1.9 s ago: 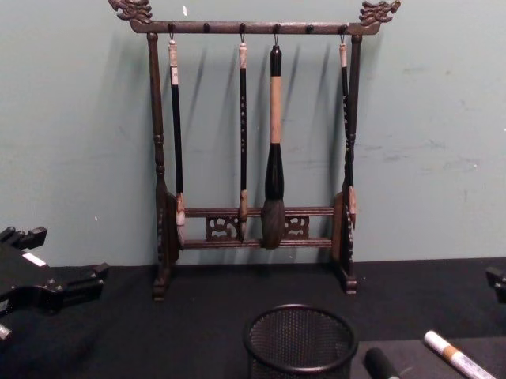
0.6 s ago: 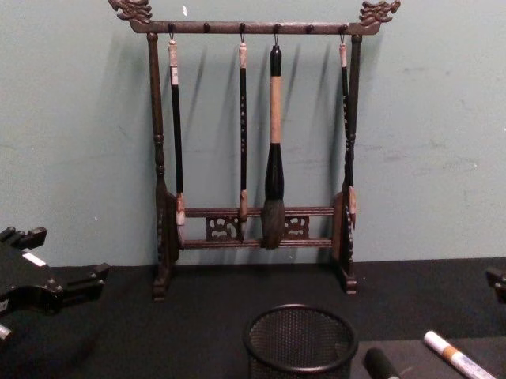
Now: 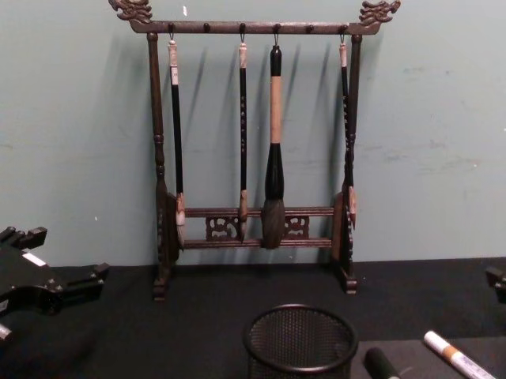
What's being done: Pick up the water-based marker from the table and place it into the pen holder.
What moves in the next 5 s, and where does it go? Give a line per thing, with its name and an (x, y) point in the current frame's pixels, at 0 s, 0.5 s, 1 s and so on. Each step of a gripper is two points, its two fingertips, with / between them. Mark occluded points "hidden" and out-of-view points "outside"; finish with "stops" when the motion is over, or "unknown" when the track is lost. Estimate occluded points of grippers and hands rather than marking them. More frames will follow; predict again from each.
white marker with gold band: (482, 374) (482, 374) (482, 374) (482, 374) (482, 374) (482, 374) (482, 374) (480, 374) (479, 374) (477, 374) (454, 280)
robot's right gripper: (494, 275)/outside (477, 278)/outside (458, 311)/outside (443, 341)/(493, 313) (442, 362)/(492, 335) (443, 376)/(492, 348) outside/(496, 355) outside/(495, 356) (455, 377)/(484, 360) (468, 371)/(477, 365) (444, 276)/(454, 271)

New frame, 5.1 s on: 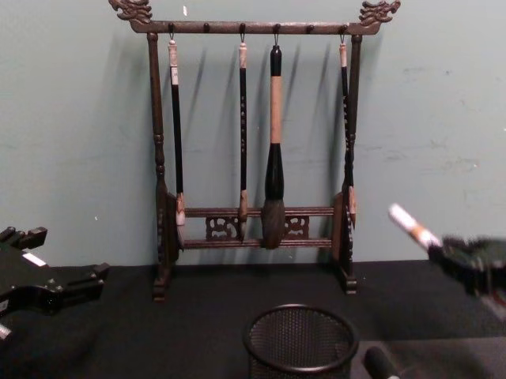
white marker with gold band: (450, 261) (373, 249) (306, 246) (283, 275) (279, 290) (285, 328) (288, 342) stops
robot's right gripper: (434, 245)/(444, 241) (354, 196)/(364, 193) (289, 236)/(300, 233) (269, 262)/(280, 258) (264, 270)/(275, 265) (259, 271)/(279, 263) (243, 277)/(291, 257) (318, 184)/(376, 171) (398, 267)/(455, 245) (378, 353)/(433, 321) (363, 370)/(418, 338)

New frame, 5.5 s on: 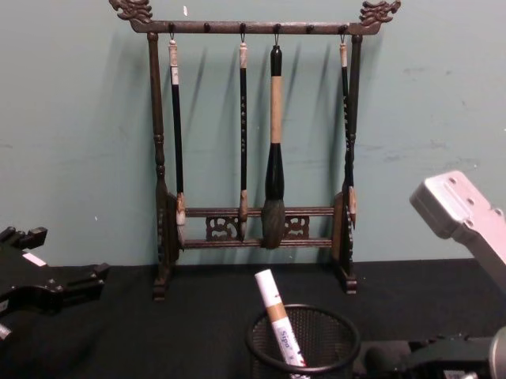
black and grey marker: (399, 377) (399, 377) (399, 377) (402, 377) (396, 329) (391, 279) (365, 234) (324, 250) (303, 263) (300, 274) (297, 285)
robot's right gripper: (358, 377)/(414, 348) outside/(413, 354) outside/(411, 355) (370, 375)/(398, 360) (378, 365)/(392, 357) (370, 273)/(385, 268) (333, 186)/(348, 184) (292, 205)/(308, 202) (271, 218)/(288, 214) (269, 229)/(285, 225) (265, 240)/(282, 236)

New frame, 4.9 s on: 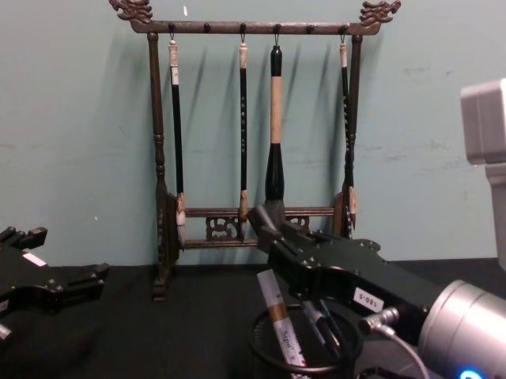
white marker with gold band: (289, 340) (291, 341) (275, 346) (270, 347) stops
black and grey marker: (298, 283) (297, 288) (303, 328) (291, 344) stops
robot's right gripper: (266, 236)/(282, 232) (265, 245)/(281, 240) (258, 244)/(285, 237) (242, 248)/(298, 233) (334, 192)/(396, 182) (442, 252)/outside (432, 299)/(493, 269) (432, 295)/(493, 266) stops

